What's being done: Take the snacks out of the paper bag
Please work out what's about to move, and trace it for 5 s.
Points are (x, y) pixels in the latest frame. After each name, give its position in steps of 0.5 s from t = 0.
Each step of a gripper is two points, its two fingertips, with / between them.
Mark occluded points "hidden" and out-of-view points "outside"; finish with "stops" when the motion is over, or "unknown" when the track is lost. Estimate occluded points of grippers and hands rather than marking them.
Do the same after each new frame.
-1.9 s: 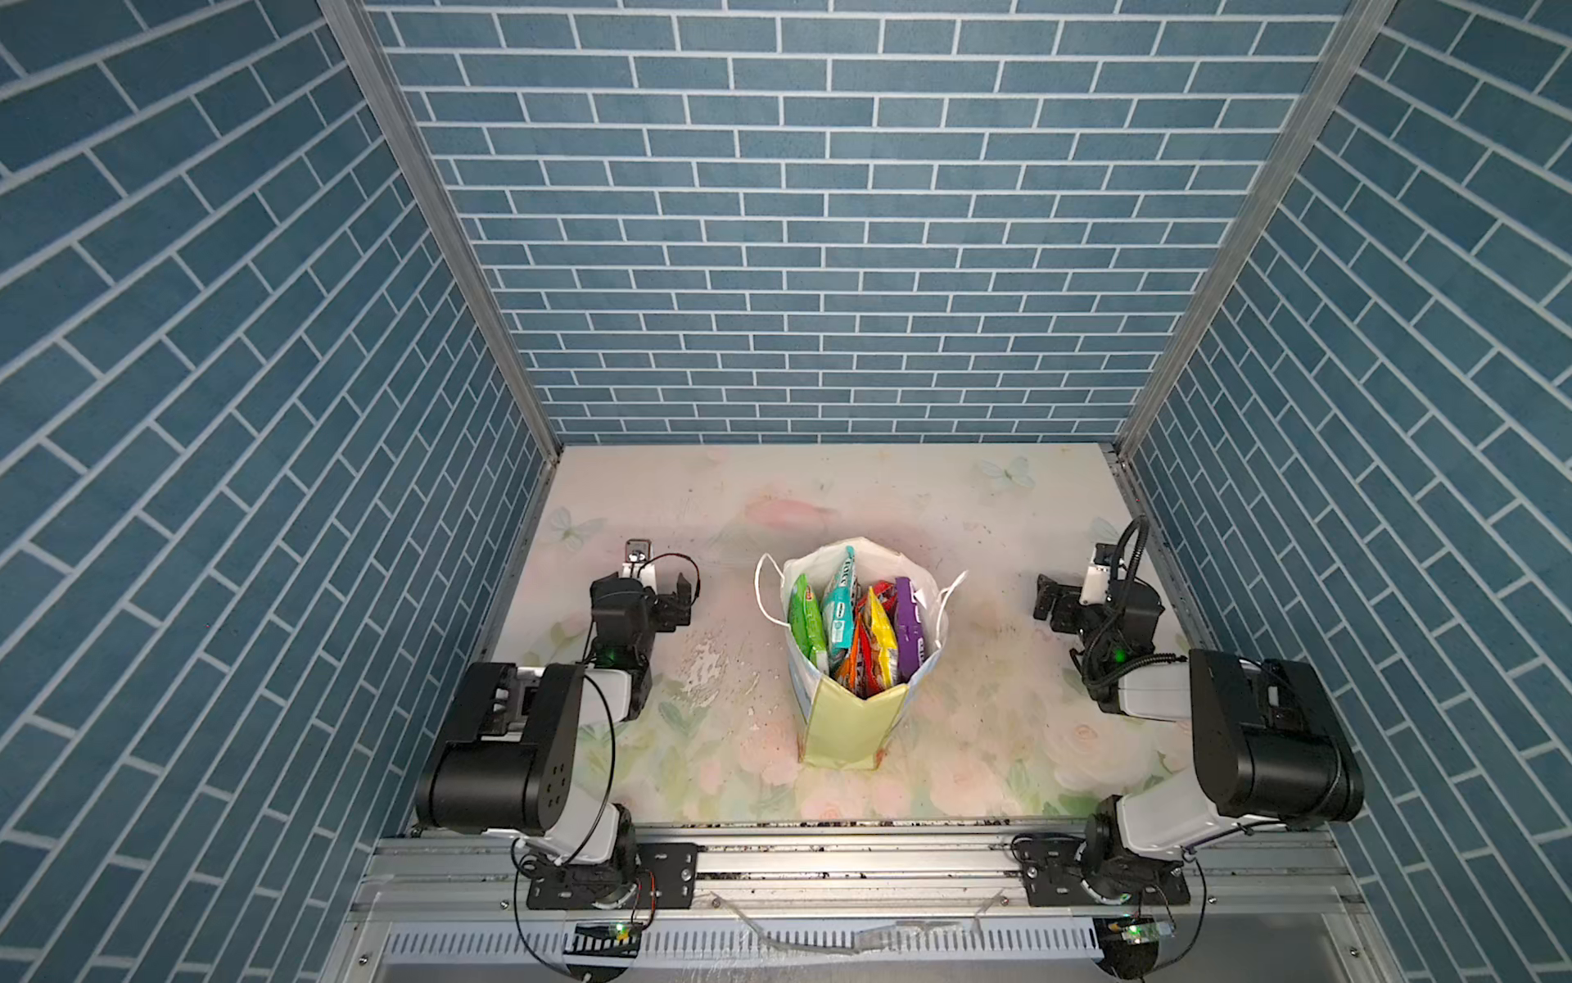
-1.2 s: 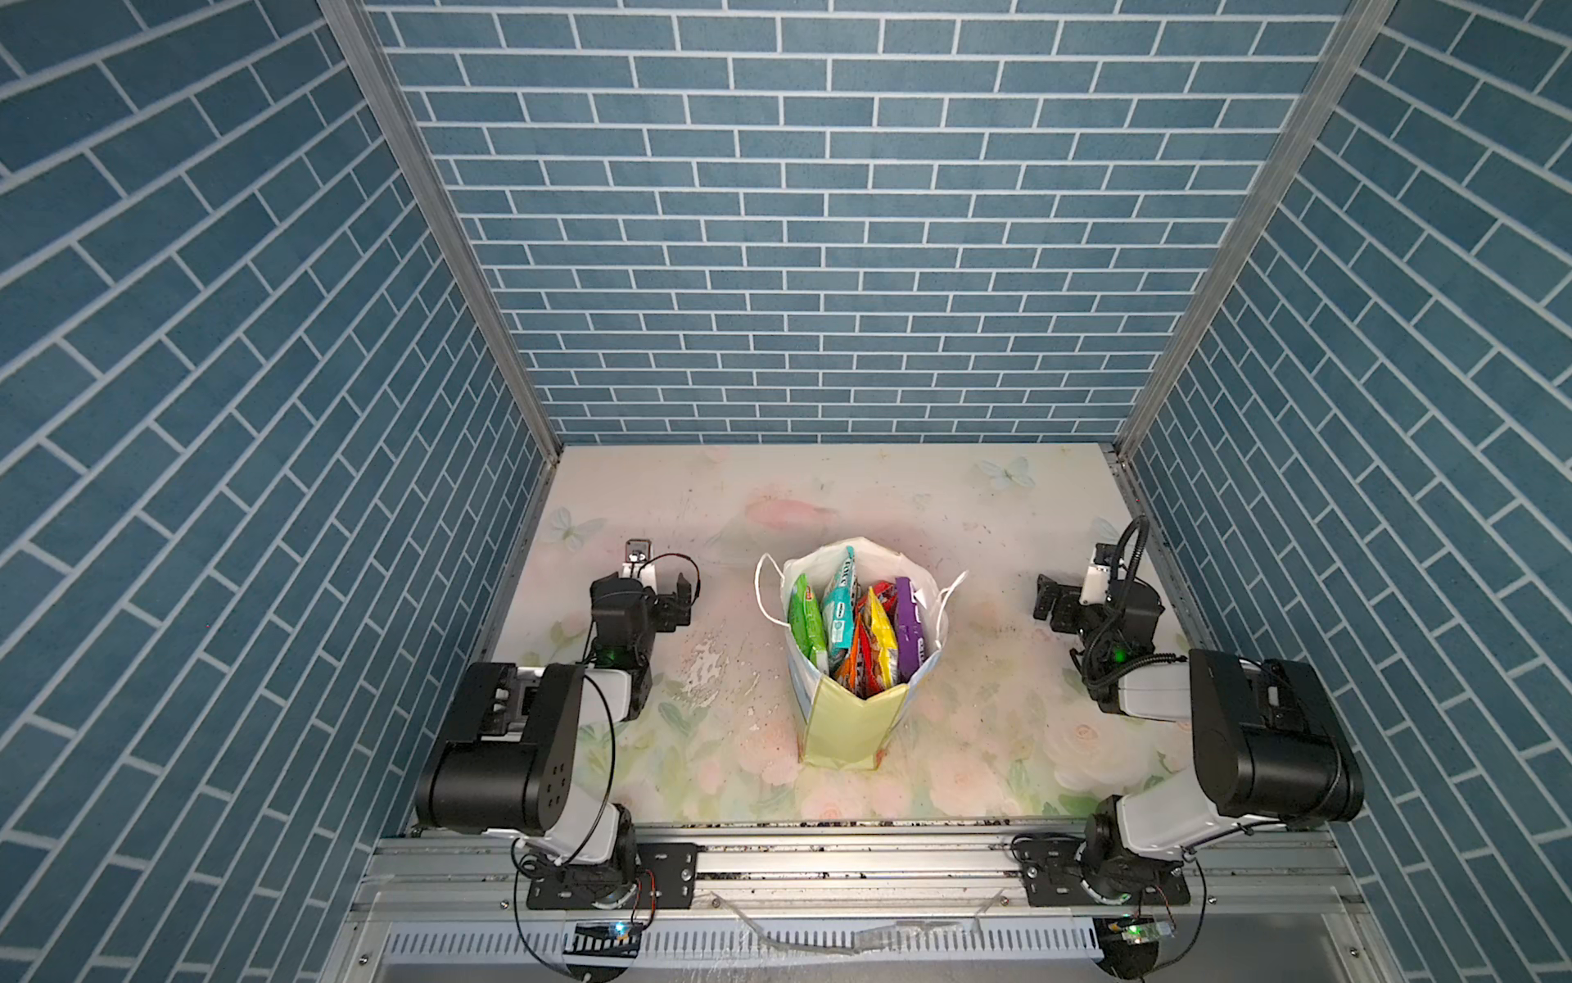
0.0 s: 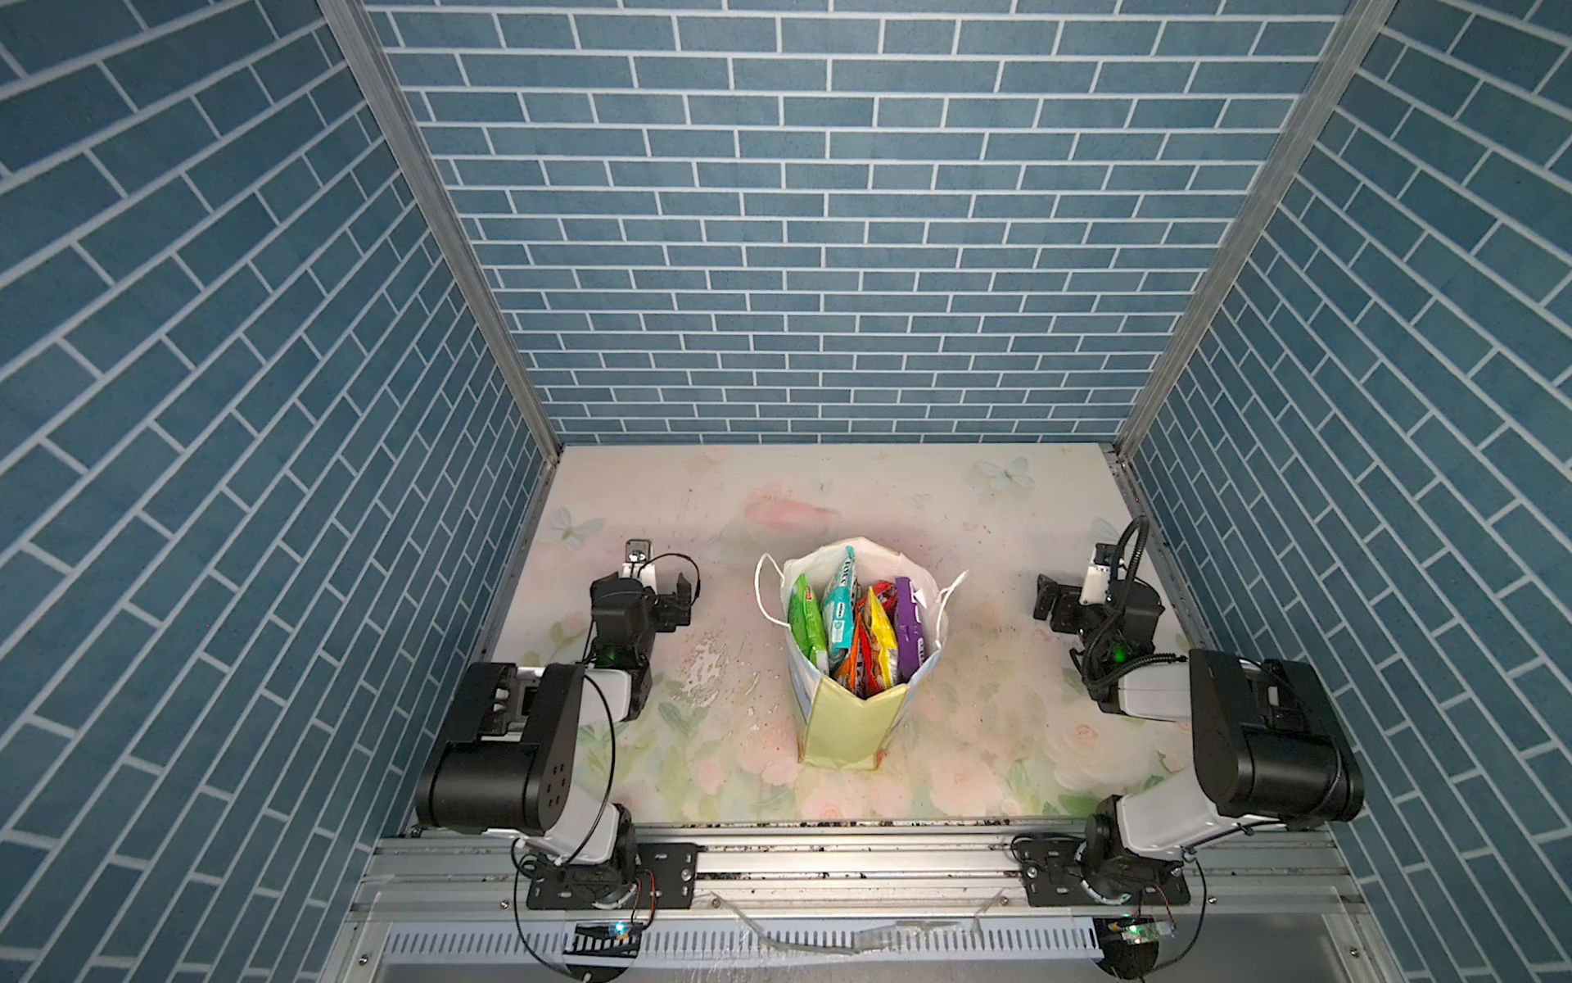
robot's left gripper: (621, 575)/(680, 577) (629, 498)/(673, 501) (639, 476)/(679, 473) (627, 491)/(677, 493) (652, 509)/(706, 515) (669, 528)/(723, 535) (671, 539)/(725, 547) stops
robot's right gripper: (1041, 579)/(1097, 586) (1096, 531)/(1132, 538) (1091, 464)/(1108, 468) (958, 545)/(970, 540) (885, 602)/(903, 593) (856, 604)/(878, 595) (869, 608)/(886, 601) (870, 614)/(887, 607) (870, 612)/(870, 612) (872, 602)/(872, 602) (878, 572)/(878, 572)

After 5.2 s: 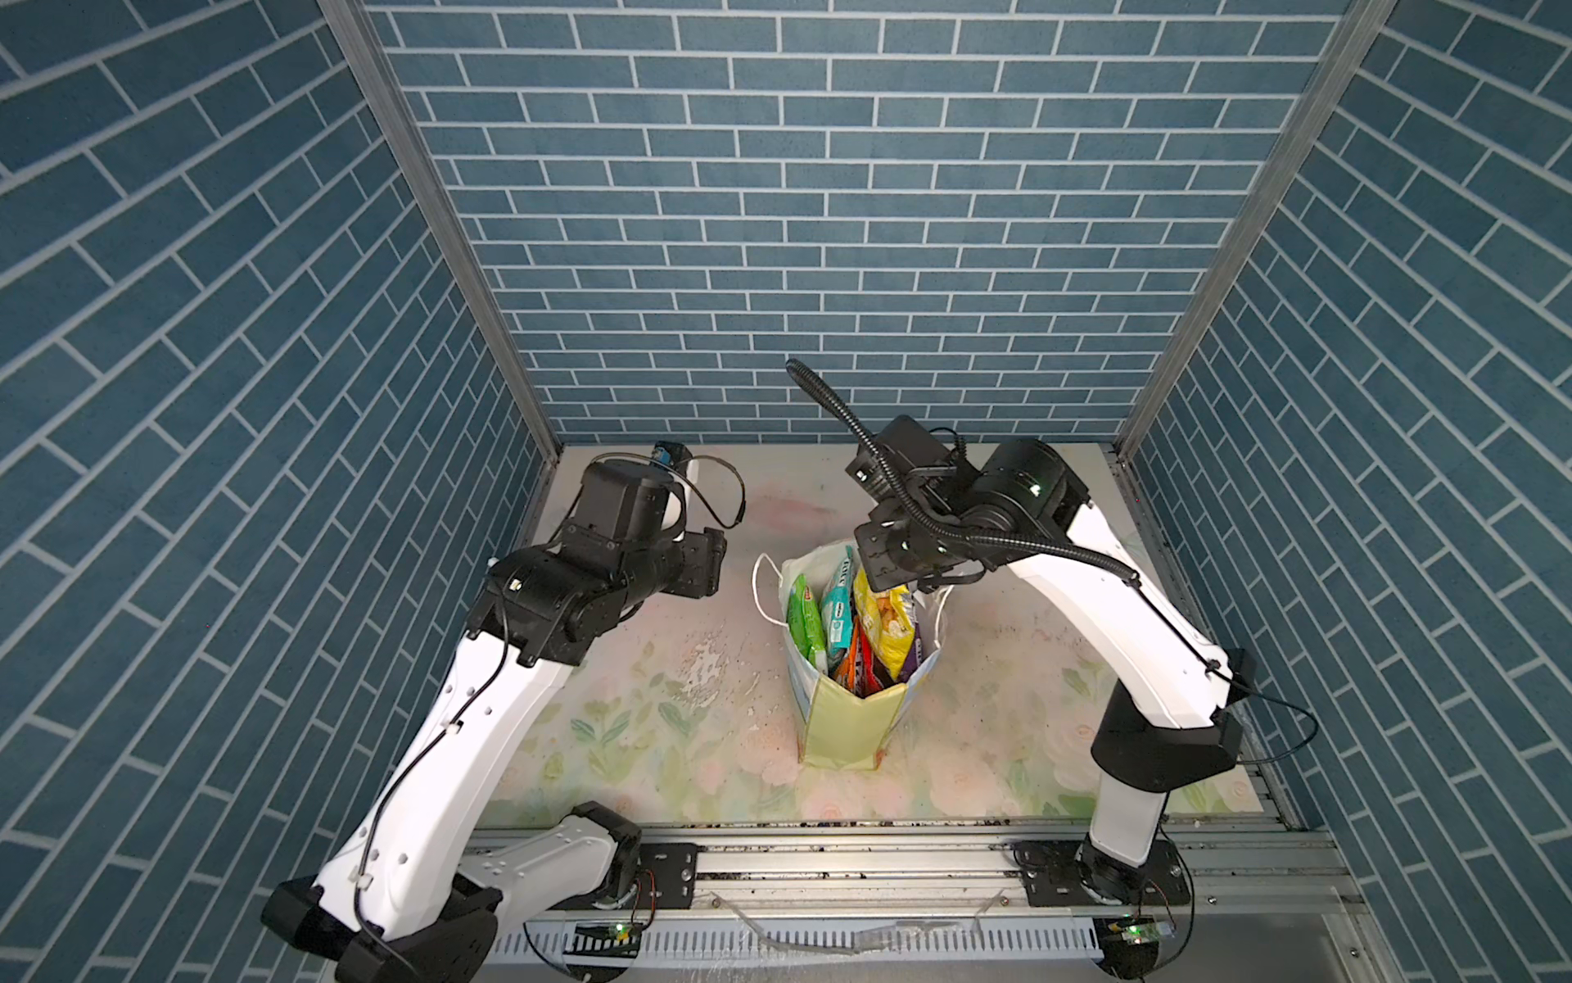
yellow snack packet: (887, 619) (901, 531) (973, 590) (1044, 649) (1027, 654) (1011, 659) (999, 665) stops
robot's left gripper: (675, 537)/(724, 546) (674, 529)/(723, 539) (667, 497)/(719, 509) (676, 508)/(725, 522) (697, 519)/(742, 533) (702, 509)/(747, 523) (706, 501)/(749, 515) (731, 510)/(772, 529) (768, 529)/(806, 551) (838, 588)/(875, 617) (878, 594)/(912, 615)
robot's right gripper: (879, 555)/(879, 555) (918, 493)/(918, 493) (1069, 468)/(1069, 468) (1046, 592)/(1046, 592) (999, 585)/(999, 585) (1023, 627)/(1023, 627) (1029, 631)/(1040, 634) (1041, 597)/(1060, 603) (1051, 572)/(1070, 578) (1048, 583)/(1067, 590) (1040, 587)/(1059, 593)

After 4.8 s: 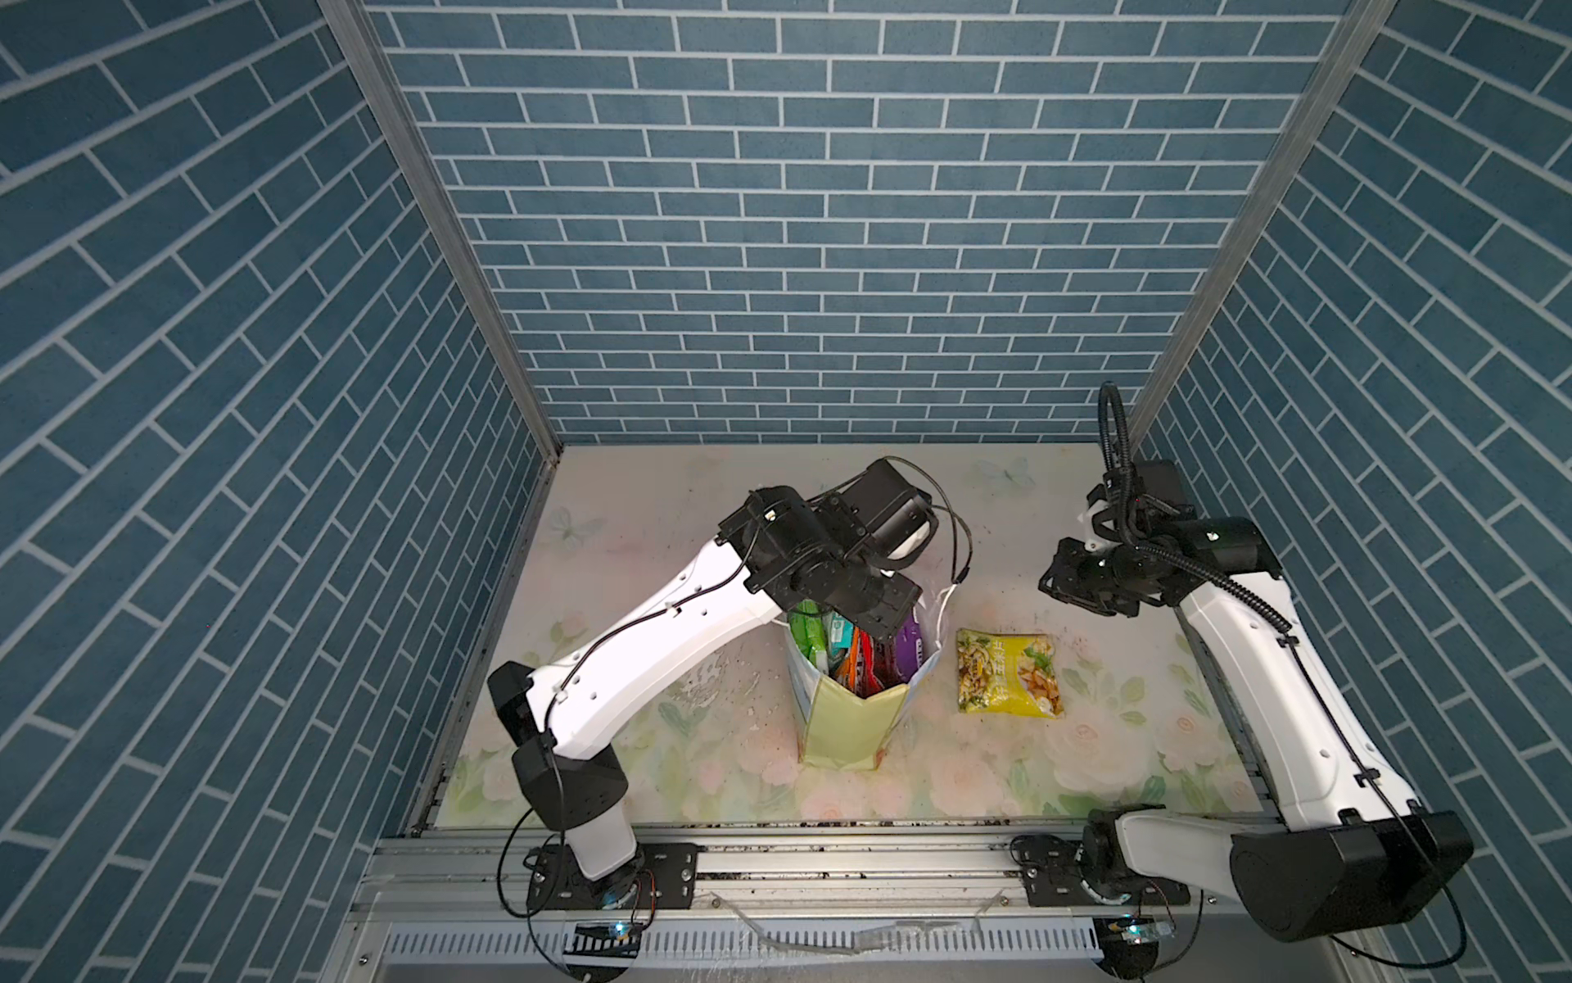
robot's left gripper: (867, 591)/(905, 617) (888, 598)/(918, 615) (891, 606)/(918, 618) (901, 608)/(913, 613) (907, 611)/(908, 611) (907, 601)/(907, 602) (890, 578)/(911, 587) (889, 594)/(910, 603) (894, 599)/(912, 606) stops

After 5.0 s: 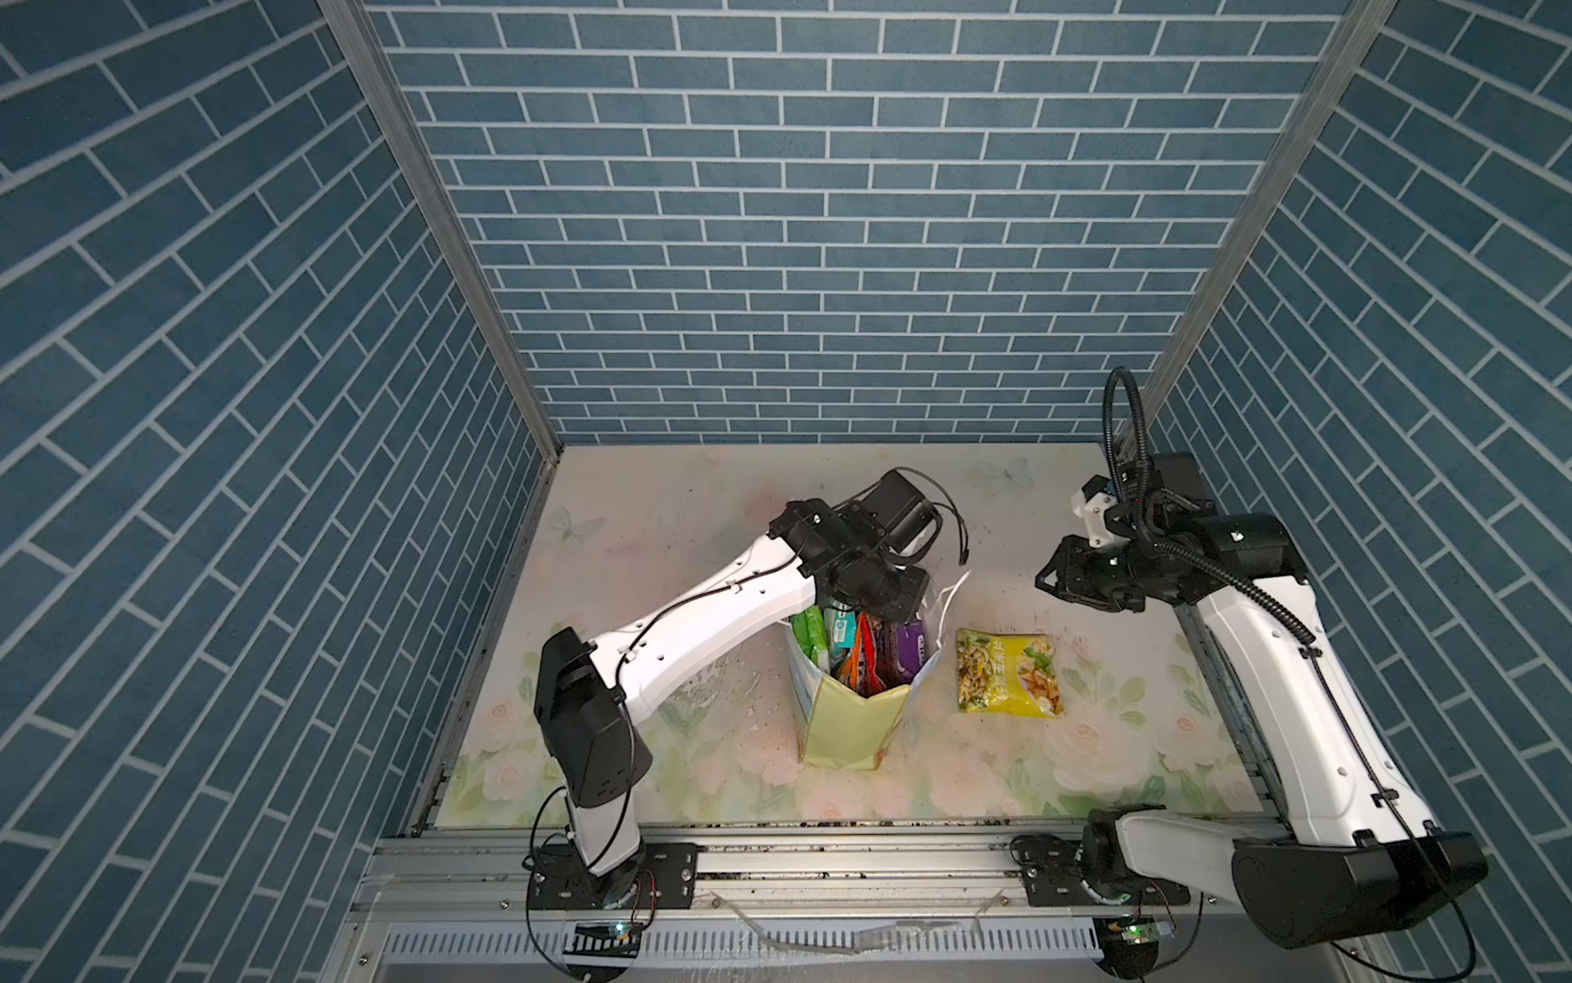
purple candy packet: (904, 639) (904, 639) (904, 639) (904, 639) (904, 639) (904, 635) (904, 628) (896, 612) (859, 563) (821, 514) (757, 492)
robot's left gripper: (902, 601)/(902, 601) (896, 583)/(905, 586) (880, 599)/(902, 606) (895, 598)/(913, 603) (902, 602)/(910, 604) (908, 604)/(908, 604) (912, 578)/(912, 578) (900, 568)/(900, 568) (885, 532)/(885, 532) (830, 481)/(830, 481) (758, 441)/(758, 441)

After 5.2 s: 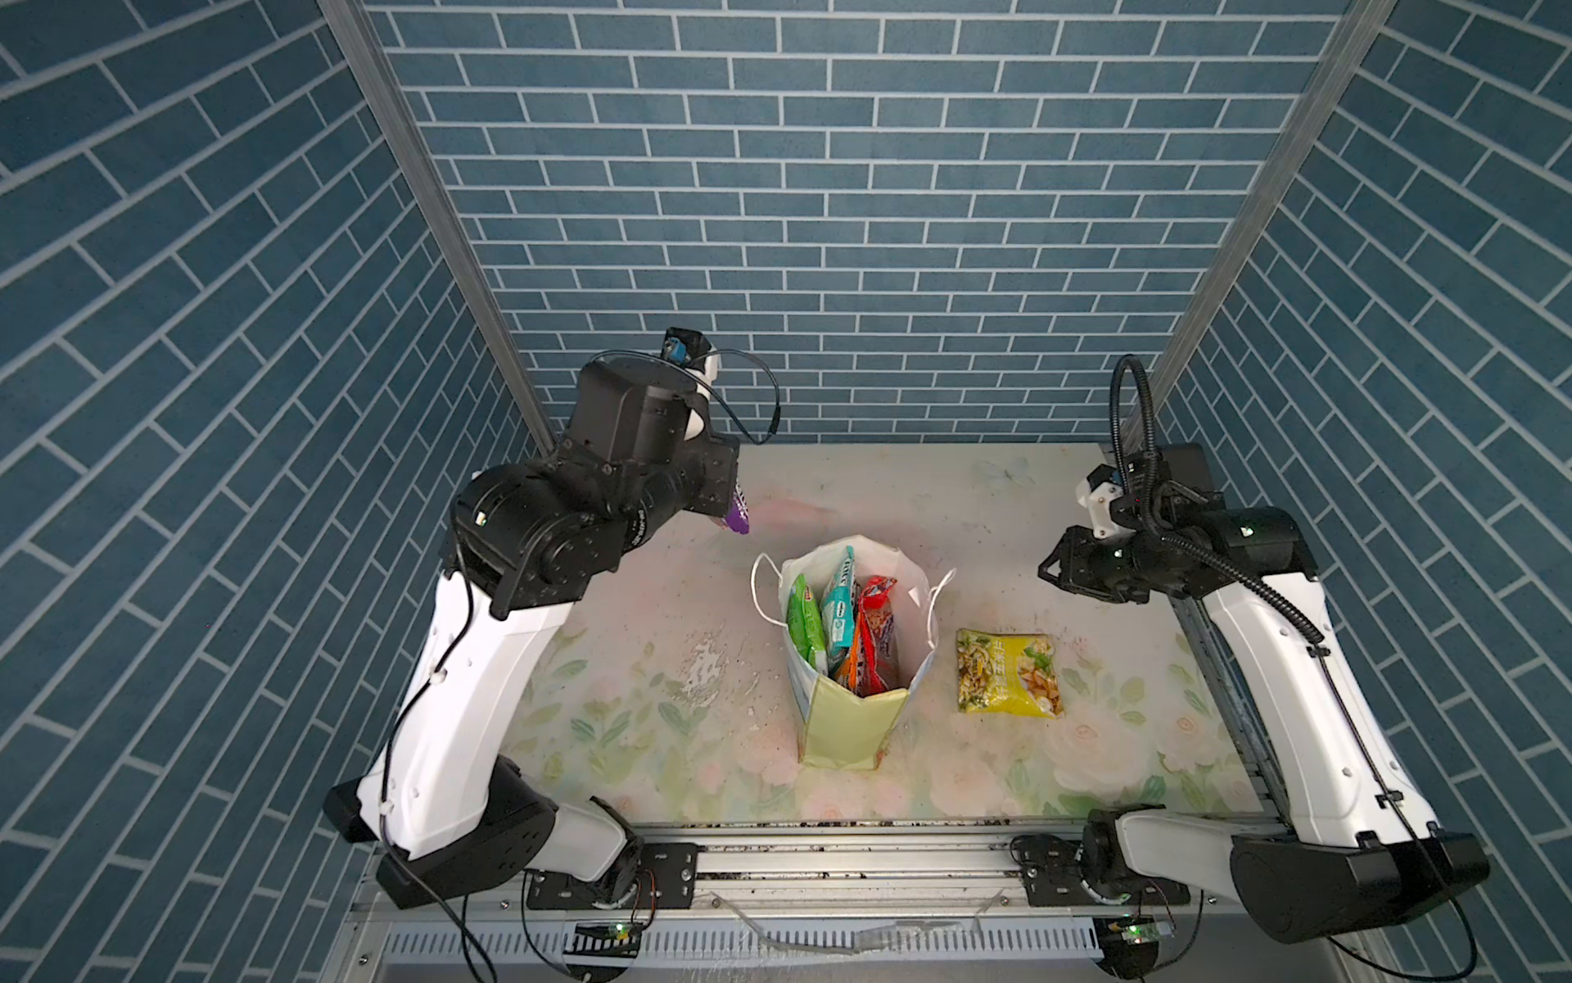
purple candy packet: (725, 491) (690, 580) (684, 638) (701, 633) (719, 627) stops
robot's left gripper: (717, 443)/(717, 443) (684, 538)/(684, 538) (673, 605)/(673, 605) (716, 591)/(716, 591) (737, 584)/(752, 584) (712, 560)/(735, 558) (693, 528)/(720, 525) (699, 547)/(726, 543) (727, 562)/(755, 561) (725, 566)/(753, 565) (748, 583)/(776, 582)
robot's right gripper: (1041, 572)/(1060, 577) (1041, 571)/(1059, 576) (1039, 573)/(1058, 578) (1041, 579)/(1060, 584) (1048, 584)/(1067, 589) (1047, 584)/(1066, 589) (1028, 545)/(1047, 548) (937, 532)/(952, 529) (864, 580)/(878, 576) (836, 597)/(851, 592) (814, 602)/(829, 598)

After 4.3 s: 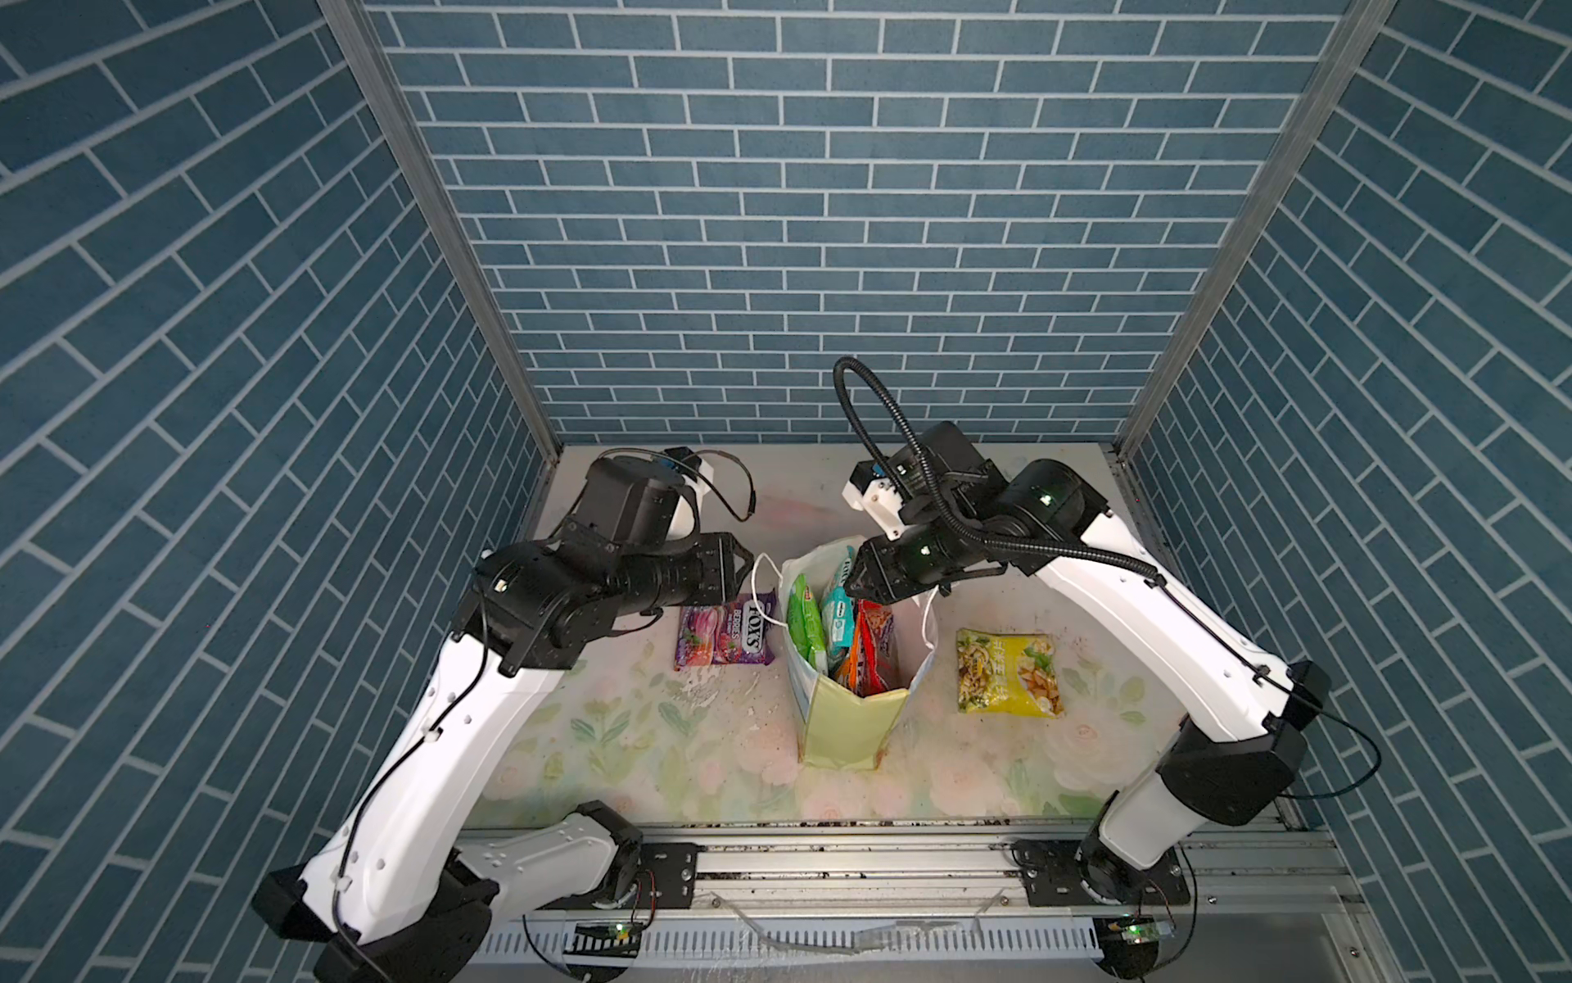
robot's left gripper: (725, 563)/(754, 562) (741, 586)/(769, 585) (757, 582)/(785, 581) (767, 582)/(794, 582) (774, 584)/(800, 585) stops

